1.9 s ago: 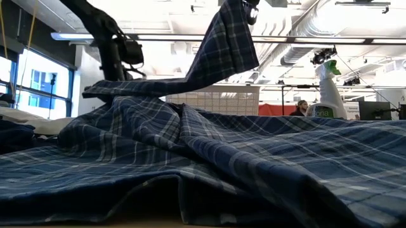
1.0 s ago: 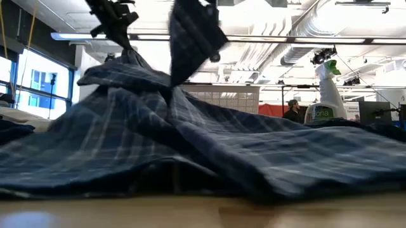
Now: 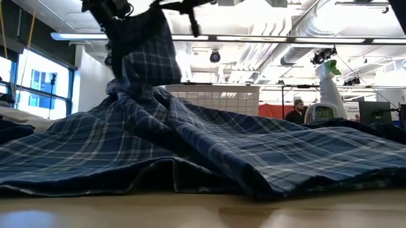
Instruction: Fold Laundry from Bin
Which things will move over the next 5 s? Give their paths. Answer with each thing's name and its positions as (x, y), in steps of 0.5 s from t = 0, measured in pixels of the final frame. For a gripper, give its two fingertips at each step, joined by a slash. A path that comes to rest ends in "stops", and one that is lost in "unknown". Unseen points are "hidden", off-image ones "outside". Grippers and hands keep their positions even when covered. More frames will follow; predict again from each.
blue plaid shirt: (190, 141) (192, 144) (193, 148) (193, 148) (193, 148) (193, 149) (193, 150) (193, 150) (193, 150) (193, 150) (197, 149)
robot's left gripper: (136, 65)/(136, 65) (136, 65)/(136, 65) (140, 63)/(140, 63) (143, 62)/(143, 62) (166, 47)/(166, 47) (180, 57)/(180, 57) (183, 107)/(186, 105) (160, 63)/(163, 57) (97, 15)/(107, 2) outside outside
robot's right gripper: (149, 2)/(149, 2) (152, 38)/(152, 38) (138, 111)/(139, 112) (160, 74)/(168, 82) (126, 111)/(128, 112) (155, 88)/(166, 96) (201, 44)/(213, 52) (223, 32)/(231, 40) (249, 62)/(252, 72) (260, 48)/(259, 59) (284, 59)/(280, 70)

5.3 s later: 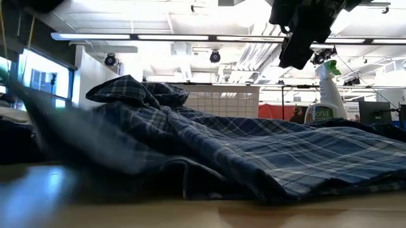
blue plaid shirt: (202, 148) (223, 139) (245, 129) (257, 130) (263, 138) (268, 147) stops
robot's left gripper: outside outside outside outside (375, 112)/(395, 77) (295, 9)/outside (147, 52)/(159, 48) (162, 88)/(171, 82) (181, 85)/(186, 80) (160, 76)/(164, 74) (157, 78)/(160, 76)
robot's right gripper: (286, 57)/(282, 67) (278, 52)/(276, 63) (301, 0)/(303, 17) outside/(313, 8) outside/(339, 4) outside/(352, 10) outside/(348, 13) (321, 21)/(325, 36) (194, 30)/(202, 42) (142, 57)/(158, 72) (174, 58)/(175, 59)

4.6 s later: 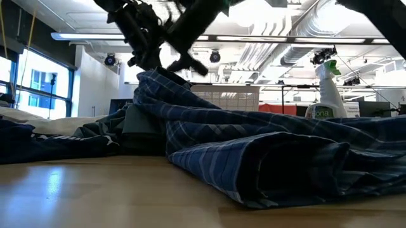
blue plaid shirt: (268, 148) (269, 148) (270, 150) (270, 150) (270, 151) (270, 149) (270, 149) (270, 149) (262, 150) (253, 151) (247, 155)
robot's left gripper: (158, 77)/(162, 75) (156, 78)/(160, 76) (151, 80)/(155, 79) (151, 80)/(155, 79) (157, 77)/(161, 76) (154, 81)/(157, 80) (151, 84)/(153, 84) (157, 116)/(159, 116) (165, 119)/(165, 119) (167, 92)/(167, 92) (167, 96)/(167, 96)
robot's right gripper: (143, 69)/(157, 81) (189, 58)/(189, 58) (217, 109)/(217, 109) (212, 58)/(223, 66) (210, 102)/(217, 105) (240, 85)/(240, 85) (240, 60)/(243, 63) (265, 122)/(277, 132) (282, 137)/(283, 138) (314, 59)/(315, 60) (318, 119)/(336, 133)

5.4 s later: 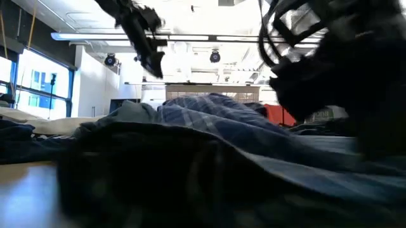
blue plaid shirt: (232, 170) (214, 165) (203, 161) (203, 161) (208, 148) (219, 114) (231, 80) (230, 60) (210, 59) (198, 56) (209, 56)
robot's left gripper: (159, 76)/(163, 77) (169, 10)/(171, 7) (180, 24)/(183, 14) (118, 28)/(90, 10) (181, 12)/outside (250, 200)/outside outside outside outside outside outside
robot's right gripper: outside outside outside/(385, 116) outside outside outside outside outside outside outside outside

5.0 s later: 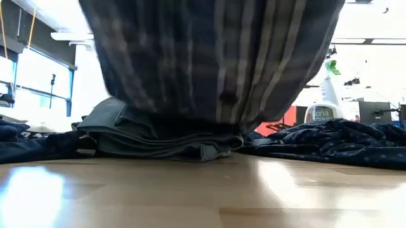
blue plaid shirt: (209, 56) (217, 72) (220, 87) (213, 100) (210, 101) (209, 101) (209, 101) (209, 101) (208, 108) (205, 112) (205, 111)
robot's left gripper: outside outside (162, 59)/(162, 59) (164, 85)/(164, 85) (166, 103)/(166, 103) (154, 97)/(160, 93) (152, 71)/(157, 65) (156, 67)/(161, 61) (173, 92)/(177, 84) (119, 124)/(120, 122) (179, 65)/(182, 59)
robot's right gripper: outside outside (239, 51)/(239, 51) (223, 90)/(223, 90) (229, 107)/(229, 107) (229, 98)/(234, 100) (193, 76)/(193, 82) (208, 104)/(208, 104) (201, 86)/(201, 86) (187, 92)/(187, 92) (224, 78)/(224, 78)

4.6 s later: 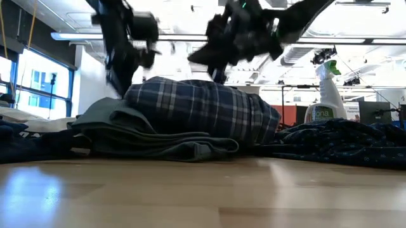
blue plaid shirt: (205, 111) (202, 114) (197, 120) (201, 117) (203, 116) stops
robot's left gripper: (128, 102)/(130, 98) (186, 79)/(188, 74) (161, 111)/(162, 110) (166, 104)/(166, 104) (190, 86)/(190, 86) (150, 91)/(152, 90) (141, 104)/(146, 102) (152, 95)/(156, 92) (166, 96)/(170, 94) (170, 95)/(172, 93) (161, 136)/(161, 136)
robot's right gripper: (188, 61)/(188, 61) (231, 78)/(231, 78) (231, 136)/(231, 136) (231, 88)/(231, 88) (232, 126)/(232, 126) (209, 104)/(215, 108) (204, 128)/(209, 129) (216, 87)/(217, 87) (225, 114)/(225, 114) (224, 100)/(230, 102) (203, 132)/(206, 136)

